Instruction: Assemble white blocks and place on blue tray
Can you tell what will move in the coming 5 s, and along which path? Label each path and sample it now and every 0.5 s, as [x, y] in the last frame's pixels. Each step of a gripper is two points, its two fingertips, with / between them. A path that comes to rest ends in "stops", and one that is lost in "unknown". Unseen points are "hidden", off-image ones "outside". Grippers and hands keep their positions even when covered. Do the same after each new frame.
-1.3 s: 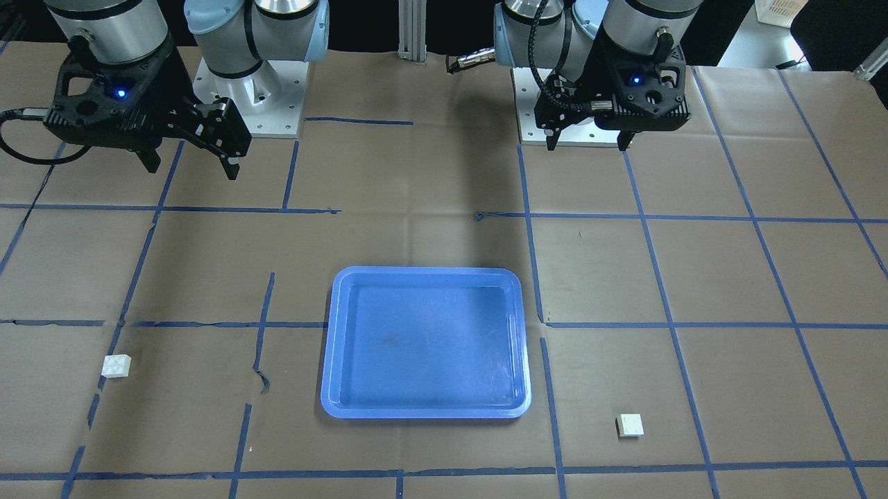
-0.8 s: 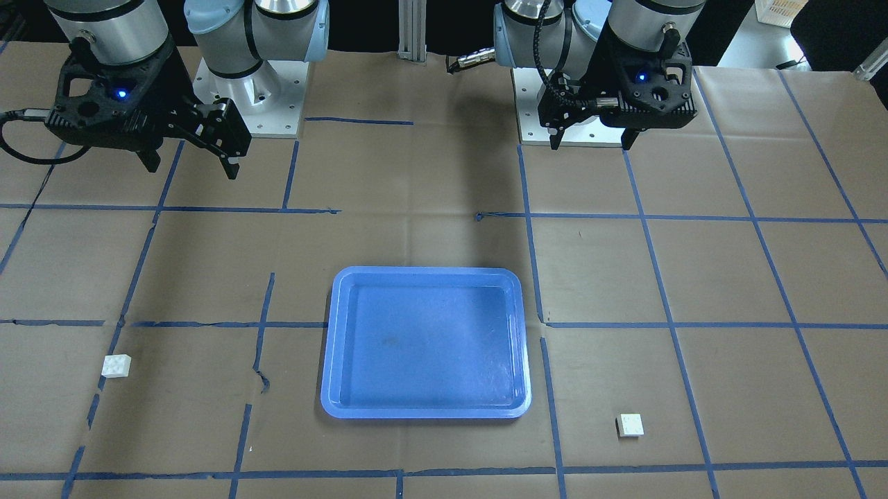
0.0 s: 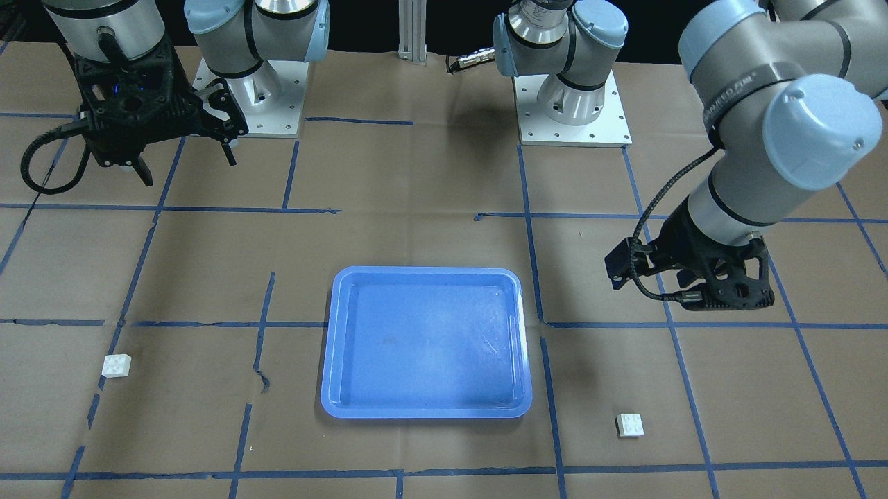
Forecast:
white block: [630, 426] [630, 426] [630, 426] [630, 426] [630, 426] [576, 395] [520, 363] hidden hidden hidden hidden
robot's left gripper: [676, 282]/[615, 283] [678, 364]/[623, 365] [664, 414]/[614, 415] [655, 421]/[608, 422] [644, 423]/[608, 424] [635, 421]/[615, 421] [557, 373]/[536, 373] [457, 327]/[437, 327] [440, 319]/[421, 319] [440, 320]/[421, 319] [446, 326]/[428, 319]
robot's right gripper: [230, 163]/[155, 183] [181, 160]/[129, 210] [70, 181]/[45, 240] [34, 218]/[11, 278] [57, 274]/[34, 332] [92, 321]/[77, 375] [111, 338]/[100, 390] [117, 338]/[107, 389] [123, 340]/[114, 386] [122, 356]/[118, 375] [108, 353]/[103, 374]

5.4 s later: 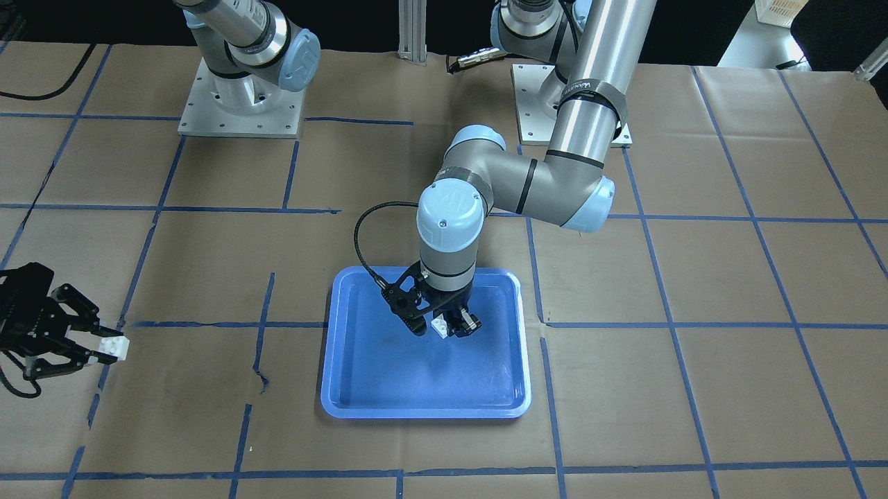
white block: [114, 348] [170, 324] [213, 312] [247, 307] [282, 301] [338, 305] [379, 308] [399, 314] [412, 322] [422, 324] [425, 324]
robot's left gripper: [450, 331]/[438, 318] [445, 334]/[439, 317] [441, 335]/[437, 313] [441, 339]/[435, 297] [467, 300]/[457, 254] [535, 238]/[510, 193] [593, 183]/[545, 151] [617, 170]/[551, 164] [617, 163]/[550, 165] stops
robot's right gripper: [122, 339]/[116, 359] [176, 312]/[171, 332] [232, 303]/[226, 322] [258, 300]/[250, 318] [288, 294]/[282, 312] [344, 294]/[341, 311] [388, 301]/[386, 318] [409, 309]/[408, 326] [420, 315]/[418, 332] [427, 316]/[426, 334] [431, 314]/[429, 331]

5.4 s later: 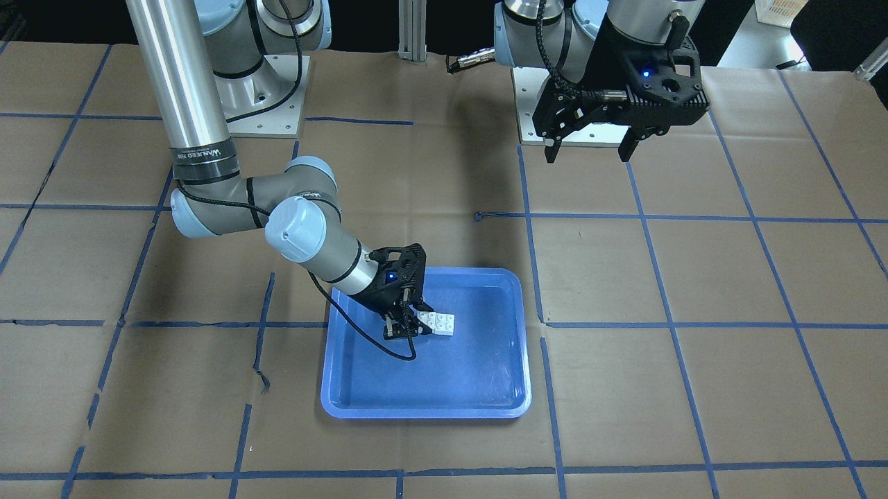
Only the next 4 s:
robot's right gripper: [431, 314]/[429, 331] [431, 315]/[430, 332] [431, 315]/[429, 332] [431, 313]/[430, 333] [432, 311]/[428, 339] [404, 312]/[387, 359] [337, 293]/[294, 336] [282, 256]/[224, 283] [245, 194]/[175, 197]

